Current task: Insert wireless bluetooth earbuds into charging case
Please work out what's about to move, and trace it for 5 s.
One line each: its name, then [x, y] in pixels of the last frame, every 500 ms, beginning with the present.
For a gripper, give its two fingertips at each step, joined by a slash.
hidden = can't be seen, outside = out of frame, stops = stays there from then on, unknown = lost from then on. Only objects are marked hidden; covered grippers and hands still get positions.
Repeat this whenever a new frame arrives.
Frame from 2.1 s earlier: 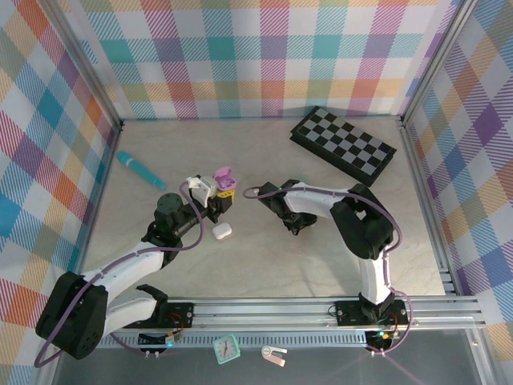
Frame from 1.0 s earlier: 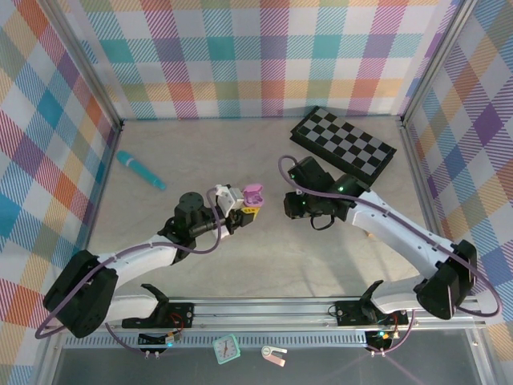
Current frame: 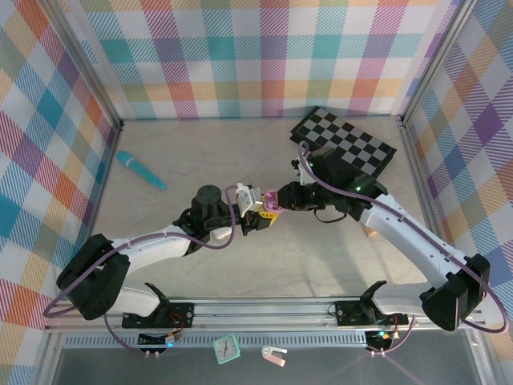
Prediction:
purple charging case: [273, 202] [273, 201] [273, 199] [273, 199] [271, 197] [269, 194] [268, 192] [276, 195] [309, 191] [311, 196] [317, 199]
robot's left gripper: [275, 204]/[278, 213] [276, 203]/[279, 212] [276, 200]/[279, 210] [275, 199]/[278, 209] [274, 196]/[278, 206] [273, 192]/[277, 201] [272, 190]/[277, 200] [265, 186]/[277, 213] [249, 198]/[263, 227] [230, 199]/[250, 224] [203, 208]/[225, 227]
robot's right gripper: [280, 195]/[286, 195] [279, 197]/[286, 197] [281, 192]/[296, 192] [280, 178]/[297, 181] [285, 190]/[297, 196] [272, 187]/[275, 195] [272, 186]/[273, 190] [281, 189]/[284, 192] [312, 188]/[315, 191] [314, 191]/[319, 195] [321, 183]/[339, 193]

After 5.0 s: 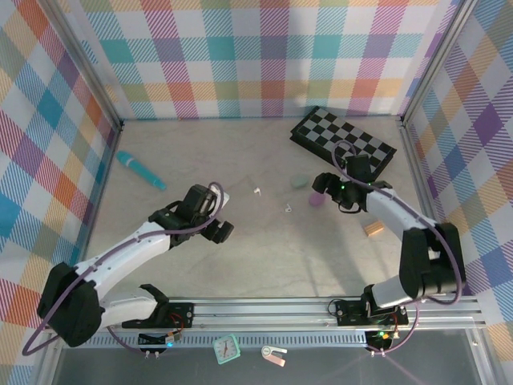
white charging case: hidden hidden [226, 229] [235, 222] [254, 215] [257, 217] [256, 217] [259, 215] [262, 210] stops
robot's left gripper: [203, 208]/[225, 227] [208, 218]/[224, 238] [218, 231]/[225, 241] [227, 219]/[234, 229] [247, 212]/[251, 223] [252, 213]/[255, 225] [250, 215]/[253, 228] [241, 202]/[255, 231] [258, 200]/[263, 220] [264, 204]/[264, 215] [266, 207]/[265, 214]
robot's right gripper: [321, 184]/[339, 193] [322, 190]/[341, 199] [322, 192]/[341, 200] [315, 194]/[332, 201] [289, 204]/[302, 206] [263, 210]/[273, 210] [258, 213]/[261, 213] [266, 207]/[269, 205] [270, 205]/[271, 201] stops

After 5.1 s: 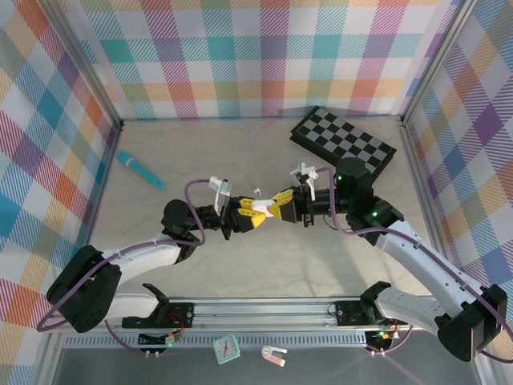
white charging case: [263, 208] [262, 207] [260, 209] [254, 214] [253, 217] [253, 219] stops
robot's left gripper: [266, 208]/[265, 213] [266, 208]/[266, 214] [262, 212]/[263, 218] [253, 217]/[255, 223] [253, 220]/[254, 226] stops
robot's right gripper: [270, 203]/[271, 200] [270, 200]/[275, 191] [271, 196]/[284, 178] [294, 182]/[312, 184] [286, 190]/[300, 193] [278, 197]/[292, 199] [271, 202]/[285, 202] [270, 201]/[285, 199] [287, 199]/[299, 202] [284, 206]/[294, 209] [285, 207]/[291, 209]

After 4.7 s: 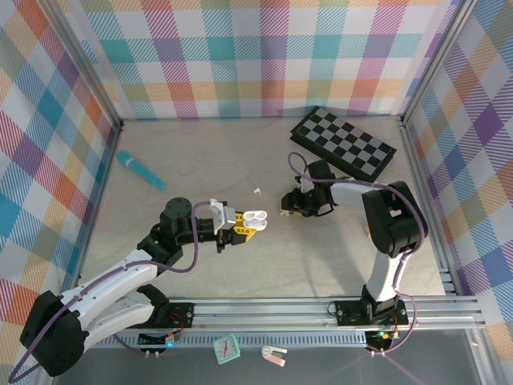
white charging case: [254, 221] [255, 221] [255, 221] [259, 216] [265, 213] [274, 211] [277, 210] [276, 210] [275, 210] [272, 208] [264, 205]
white earbud: [285, 213] [285, 213] [283, 213] [289, 206] [291, 200] [285, 201] [280, 205] hidden hidden hidden [268, 206]
robot's left gripper: [255, 223]/[255, 229] [255, 223]/[256, 229] [255, 224]/[256, 230] [256, 219]/[258, 225] [267, 218]/[269, 222] [275, 215]/[277, 219] [278, 213]/[279, 217] [279, 213]/[281, 217] [279, 212]/[281, 215] [278, 210]/[280, 214] [264, 208]/[266, 213]
robot's right gripper: [284, 207]/[292, 209] [286, 208]/[291, 210] [285, 208]/[289, 209] [294, 197]/[298, 197] [297, 190]/[302, 189] [289, 192]/[293, 191] [282, 197]/[287, 196] [277, 199]/[282, 197] [274, 201]/[279, 198] [273, 198]/[285, 193] [292, 184]/[309, 182]

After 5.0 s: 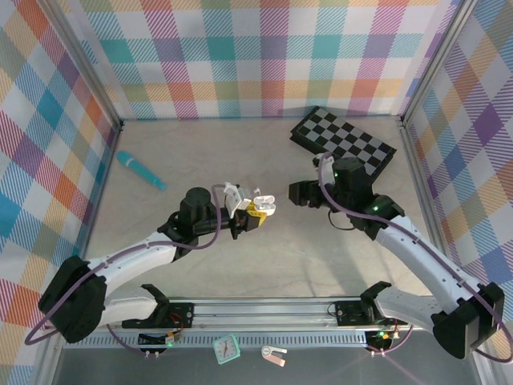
white charging case: [264, 205] [260, 207] [256, 209] [256, 209] [256, 210] [257, 211] [255, 209] stops
white earbud: [268, 206] [264, 208] [261, 210] [261, 211] [261, 212] [262, 212] [260, 210] stops
white earbud: [257, 191] [257, 191] [257, 191] [257, 191] [256, 193] [254, 194] hidden [278, 228] [281, 233] [284, 241] [284, 241]
robot's left gripper: [264, 208]/[266, 213] [257, 211]/[259, 216] [257, 212]/[259, 217] [256, 213]/[258, 218] [257, 214]/[259, 218] [258, 214]/[259, 219] [256, 212]/[258, 217] [251, 211]/[253, 215] stops
robot's right gripper: [293, 184]/[310, 182] [275, 179]/[290, 180] [255, 174]/[267, 176] [249, 182]/[258, 182] [252, 190]/[260, 190] [254, 192]/[259, 191] [256, 194]/[260, 193] [273, 208]/[276, 206] [287, 237]/[292, 236] [288, 229]/[299, 229] [291, 230]/[299, 235]

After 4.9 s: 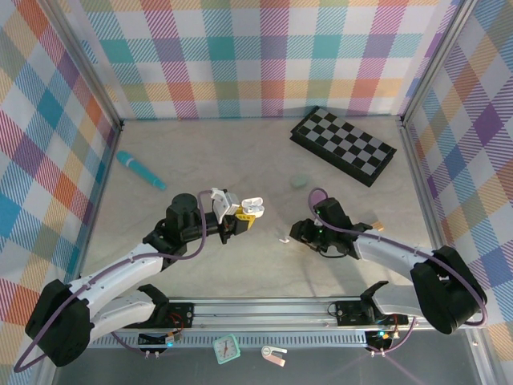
white charging case: [252, 208] [252, 208] [252, 208] [252, 207] [252, 207] [252, 207] [249, 207] [238, 205] stops
white earbud: [257, 209] [257, 209] [257, 209] [257, 208] [257, 208] [257, 208] [254, 207] [243, 206] stops
white earbud: [284, 241] [284, 241] [283, 239] [282, 239] [281, 239] [278, 236] [277, 231] [281, 240] stops
robot's left gripper: [252, 210]/[254, 215] [252, 210]/[254, 215] [252, 211]/[254, 215] [252, 210]/[254, 215] [252, 210]/[254, 215] [252, 210]/[254, 215] [250, 209]/[252, 214] [238, 209]/[241, 213] stops
robot's right gripper: [293, 231]/[302, 236] [286, 235]/[293, 240] [283, 230]/[290, 234] [283, 230]/[290, 234] [283, 232]/[288, 234] [282, 231]/[285, 233] [279, 223]/[283, 222] [281, 234]/[285, 232] [279, 230]/[291, 225] [283, 236]/[295, 241] [279, 237]/[288, 242]

